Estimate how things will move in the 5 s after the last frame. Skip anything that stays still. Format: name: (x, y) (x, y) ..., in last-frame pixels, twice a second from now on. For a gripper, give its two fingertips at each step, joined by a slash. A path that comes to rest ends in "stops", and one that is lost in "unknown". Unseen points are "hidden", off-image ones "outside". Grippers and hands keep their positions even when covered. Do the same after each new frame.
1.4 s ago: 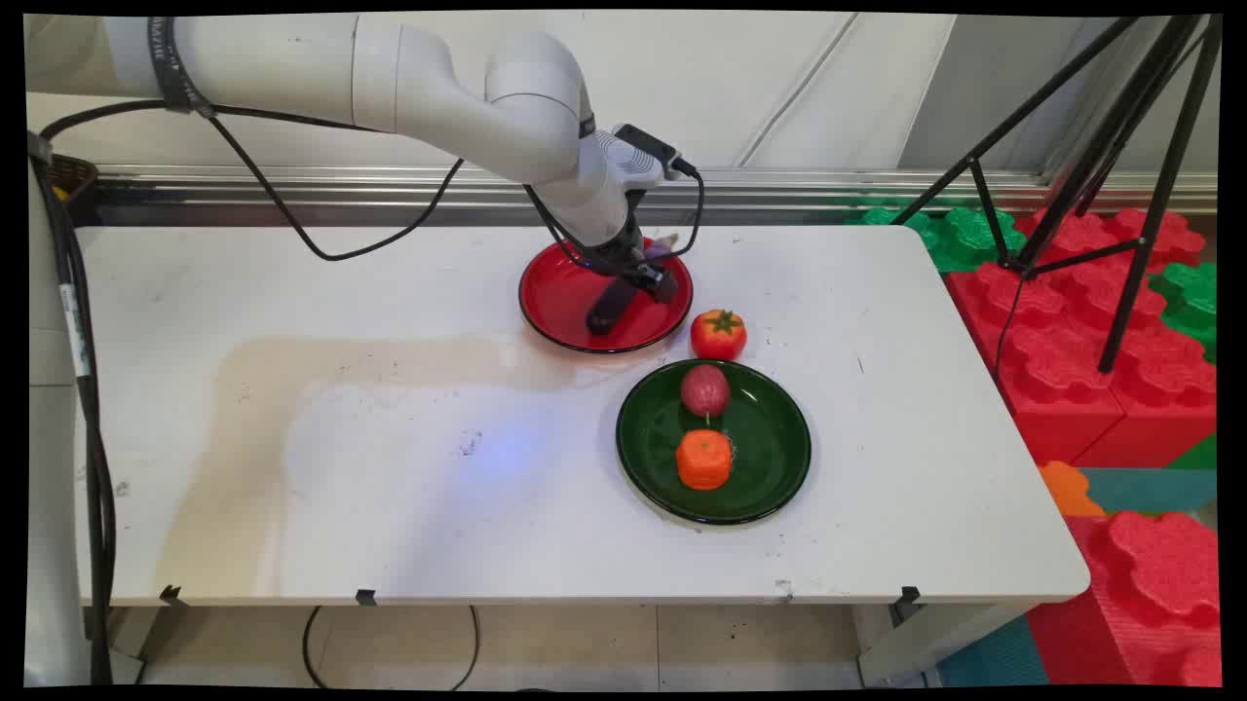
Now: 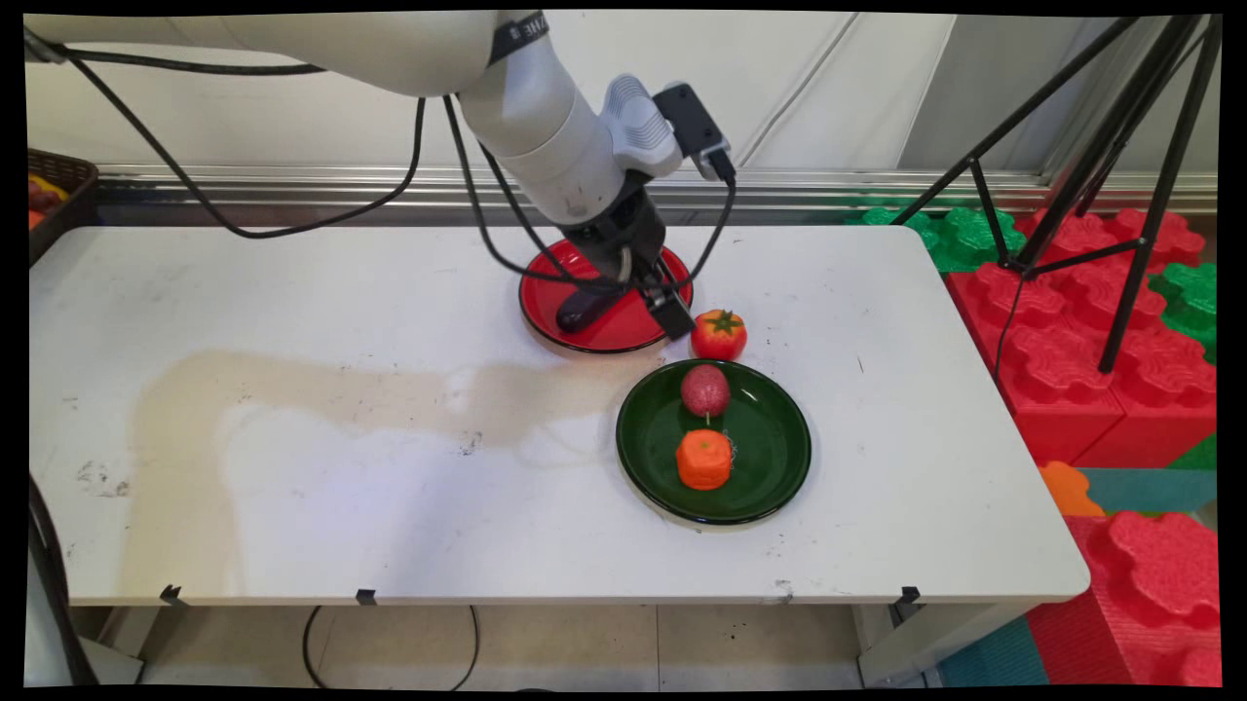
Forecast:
orange bell pepper: (703, 460) (703, 460) (703, 460) (703, 460) (703, 460) (709, 462) (706, 439) (691, 361) (649, 280) (630, 245) (629, 254)
black robot gripper: (680, 333)/(647, 278) (693, 397)/(666, 334) (707, 451)/(685, 382) (717, 482)/(698, 411) (723, 502)/(703, 430) (719, 488)/(705, 443) (714, 465)/(699, 420) (701, 390)/(681, 343) (664, 304)/(641, 264) (646, 264)/(621, 230) (644, 271)/(621, 240)

